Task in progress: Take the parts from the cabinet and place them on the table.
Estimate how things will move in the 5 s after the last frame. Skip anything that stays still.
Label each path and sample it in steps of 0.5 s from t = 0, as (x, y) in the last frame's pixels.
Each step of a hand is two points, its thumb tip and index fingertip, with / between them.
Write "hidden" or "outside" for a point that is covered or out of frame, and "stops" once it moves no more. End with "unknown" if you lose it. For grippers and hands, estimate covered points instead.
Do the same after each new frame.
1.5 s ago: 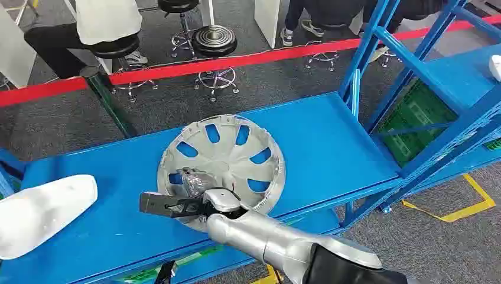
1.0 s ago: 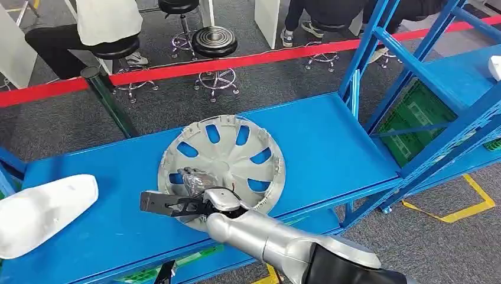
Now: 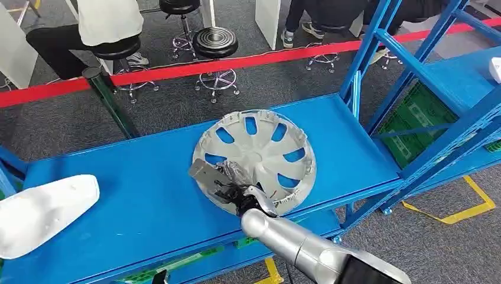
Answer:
silver wheel cover: (254, 163) (320, 126) (385, 88) (391, 106) (366, 118) (351, 131) (341, 129) (341, 121) (348, 127) (353, 127) (358, 126)
right robot hand: (228, 184)/(221, 164) (307, 162)/(314, 153) (386, 141)/(407, 143) (422, 163)/(438, 153) (383, 167)/(402, 157) (364, 168)/(385, 157) (349, 165)/(371, 154) (350, 159)/(372, 147) (353, 156)/(374, 147) (363, 156)/(383, 147) (365, 154)/(385, 145)

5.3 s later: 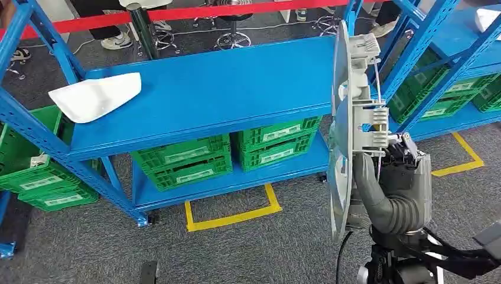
silver wheel cover: (354, 127) (354, 126) (330, 123) (321, 124) (314, 127) (308, 137) (300, 143) (289, 150) (256, 155) (223, 161) (176, 177)
right robot hand: (360, 154)/(380, 144) (363, 158)/(384, 147) (340, 155)/(360, 142) (330, 156)/(349, 142) (323, 158)/(342, 144) (318, 161)/(336, 148) (302, 162)/(321, 150) (294, 169)/(311, 155) (272, 185)/(286, 165) (249, 202)/(260, 174) (200, 224)/(211, 189)

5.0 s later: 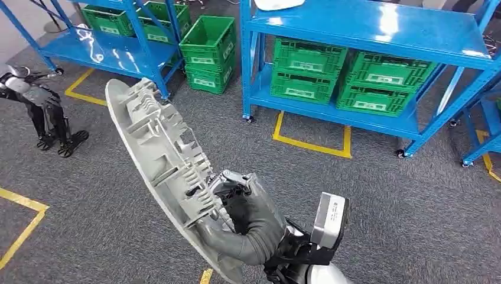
silver wheel cover: (176, 177) (180, 188) (176, 184) (207, 168) (239, 151) (239, 155) stops
right robot hand: (200, 224)/(211, 189) (207, 227)/(214, 196) (199, 230)/(211, 198) (231, 213)/(243, 184) (264, 196)/(275, 171) (268, 200)/(278, 174) (271, 203)/(281, 176) (271, 205)/(280, 177) (274, 209)/(282, 178) (273, 213)/(283, 180) (269, 214)/(280, 179)

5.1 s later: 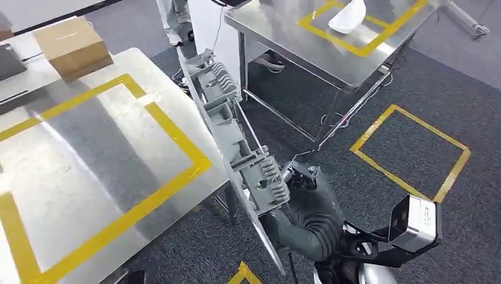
silver wheel cover: (237, 156) (238, 161) (241, 159) (247, 149) (247, 143) (238, 141) (229, 140) (218, 130) stops
right robot hand: (268, 214)/(279, 179) (273, 214)/(281, 180) (271, 207)/(274, 176) (259, 193)/(253, 165) (247, 182)/(236, 157) (235, 177)/(224, 156) (222, 173)/(212, 155) (213, 157)/(202, 139) (214, 155)/(203, 137) (200, 146)/(192, 115) (211, 149)/(221, 110)

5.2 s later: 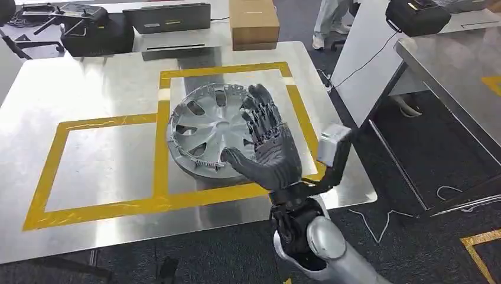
silver wheel cover: (223, 132) (220, 132) (217, 132) (229, 131) (221, 123) (232, 109) (240, 95) (246, 82) (249, 71) (250, 60) (249, 49)
right robot hand: (224, 153)/(244, 114) (294, 193)/(289, 141) (306, 207)/(304, 153) (306, 207)/(302, 157) (297, 204)/(291, 157) (300, 206)/(291, 159) (303, 212)/(296, 168) (307, 218)/(302, 179) (308, 221)/(306, 188) (307, 218)/(307, 198) outside

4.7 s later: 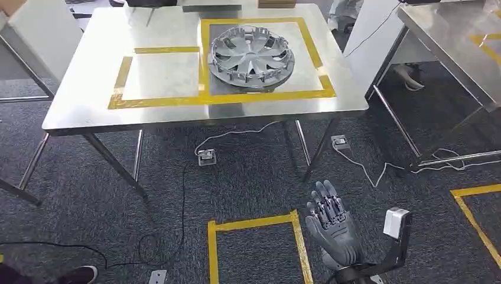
silver wheel cover: (250, 56) (248, 44) (242, 33) (220, 25) (189, 24) (133, 31) (81, 43) (24, 66) hidden hidden hidden

